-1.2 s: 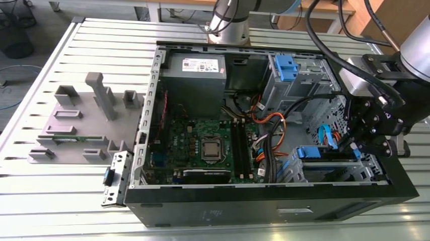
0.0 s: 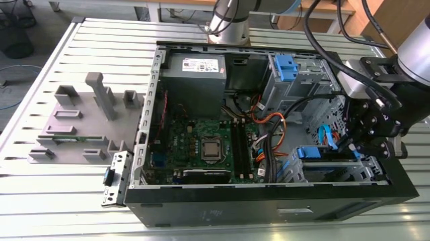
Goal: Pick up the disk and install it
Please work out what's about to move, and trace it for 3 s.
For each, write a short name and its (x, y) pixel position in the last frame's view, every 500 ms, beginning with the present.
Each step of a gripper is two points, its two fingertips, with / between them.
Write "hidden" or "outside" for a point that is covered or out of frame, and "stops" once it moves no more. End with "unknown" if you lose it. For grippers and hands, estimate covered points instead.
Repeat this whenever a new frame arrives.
black robot gripper: (334, 149)/(337, 153) (334, 149)/(337, 153) (334, 150)/(337, 153) (333, 150)/(337, 153) (335, 149)/(338, 152) (338, 147)/(342, 151) (343, 144)/(346, 147)

